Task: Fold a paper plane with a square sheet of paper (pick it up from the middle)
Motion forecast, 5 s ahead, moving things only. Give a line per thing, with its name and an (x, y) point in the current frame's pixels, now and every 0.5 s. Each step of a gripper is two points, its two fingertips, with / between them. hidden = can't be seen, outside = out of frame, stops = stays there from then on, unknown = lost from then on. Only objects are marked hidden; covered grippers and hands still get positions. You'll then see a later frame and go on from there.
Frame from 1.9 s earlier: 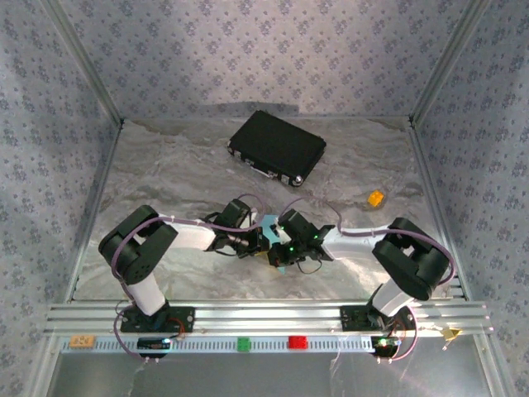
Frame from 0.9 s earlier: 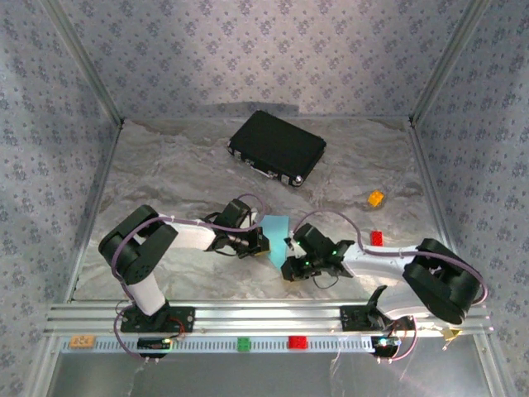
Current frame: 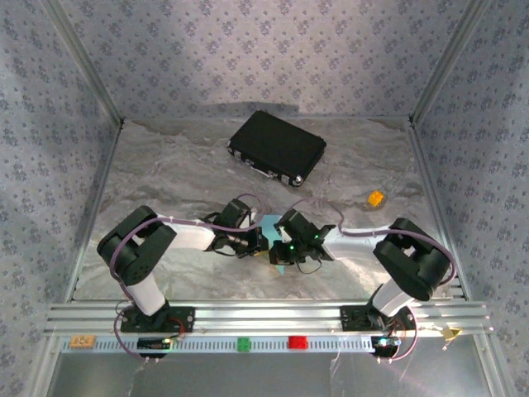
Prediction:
robot's left gripper: (268, 250)/(268, 250) (268, 250)/(268, 250) (267, 249)/(267, 249) (265, 249)/(265, 249) (269, 251)/(269, 251) (264, 250)/(264, 250) (251, 241)/(251, 241) (252, 237)/(252, 237) (257, 241)/(257, 241) stops
robot's right gripper: (271, 261)/(271, 261) (284, 271)/(284, 271) (276, 258)/(277, 258) (277, 261)/(277, 261) (277, 261)/(277, 261) (277, 260)/(277, 260) (277, 260)/(277, 260) (277, 260)/(277, 260) (277, 260)/(277, 260) (262, 249)/(262, 249) (258, 252)/(258, 252)

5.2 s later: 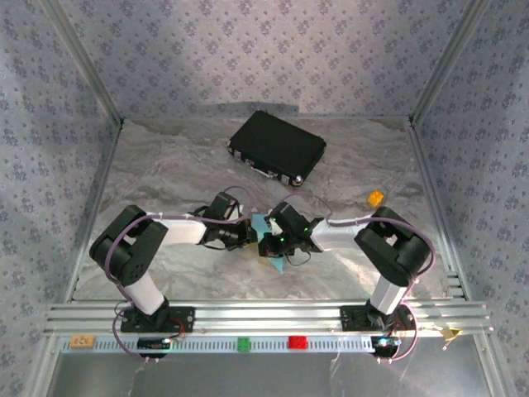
robot's left gripper: (257, 241)/(257, 241) (258, 241)/(258, 241) (258, 241)/(258, 241) (250, 244)/(253, 243) (237, 236)/(246, 232) (239, 238)/(248, 233) (241, 238)/(249, 233) (243, 238)/(252, 232) (246, 238)/(255, 231) (252, 237)/(258, 232) (258, 232)/(258, 232)
robot's right gripper: (260, 253)/(260, 253) (272, 265)/(273, 265) (283, 271)/(285, 271) (279, 246)/(293, 247) (275, 240)/(283, 241) (272, 241)/(278, 242) (276, 244)/(279, 244) (277, 242)/(278, 243) (279, 242)/(279, 242) (279, 242)/(280, 242) (278, 241)/(286, 243)

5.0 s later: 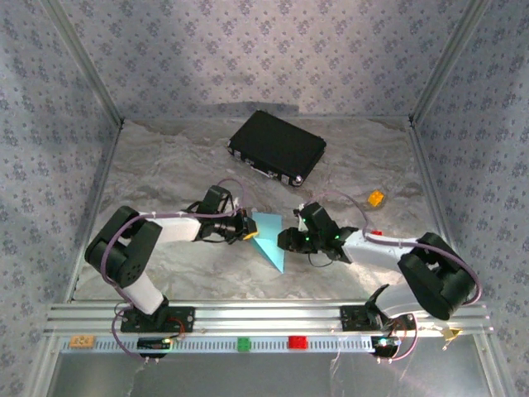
robot's right gripper: (278, 242)/(285, 243) (274, 244)/(286, 240) (268, 256)/(278, 246) (269, 256)/(276, 247) (270, 255)/(276, 248) (270, 253)/(274, 249) stops

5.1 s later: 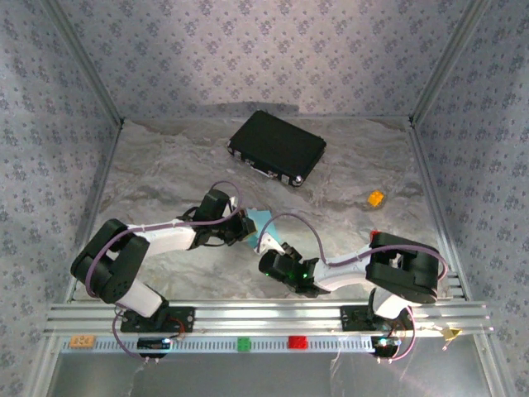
robot's left gripper: (256, 230)/(257, 230) (246, 230)/(253, 224) (240, 229)/(248, 223) (238, 229)/(247, 223) (243, 230)/(246, 227) (251, 234)/(252, 233) (251, 237)/(252, 237) (251, 237)/(251, 237) (250, 238)/(251, 237) (249, 238)/(250, 238) (254, 229)/(255, 228)

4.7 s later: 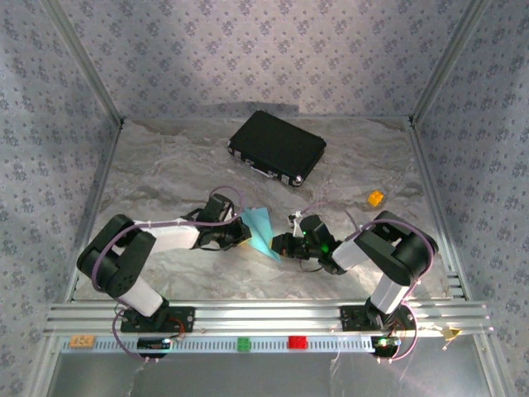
robot's left gripper: (249, 237)/(250, 236) (258, 226)/(260, 225) (262, 227)/(264, 226) stops
robot's right gripper: (270, 244)/(270, 244) (270, 243)/(270, 244) (270, 243)/(270, 244) (270, 243)/(270, 244) (270, 244)/(270, 244) (270, 244)/(270, 244) (268, 245)/(271, 246) (271, 248)/(272, 249) (273, 251)/(276, 252) (274, 252)/(276, 252) (277, 254)/(278, 255)

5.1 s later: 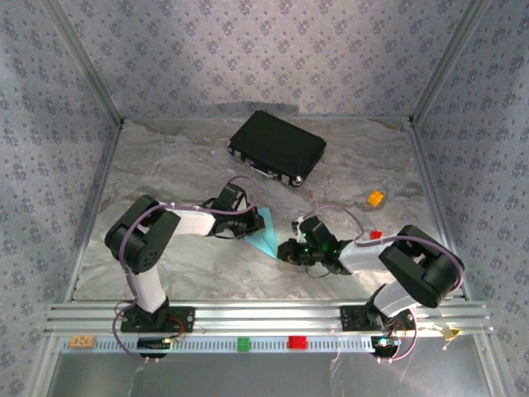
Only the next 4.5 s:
robot's right gripper: (277, 254)/(278, 255) (280, 257)/(280, 257) (280, 250)/(283, 251) (261, 243)/(261, 243) (266, 249)/(266, 249) (266, 249)/(267, 249) (269, 252)/(269, 252) (275, 256)/(275, 256) (281, 259)/(281, 259) (266, 238)/(266, 239)

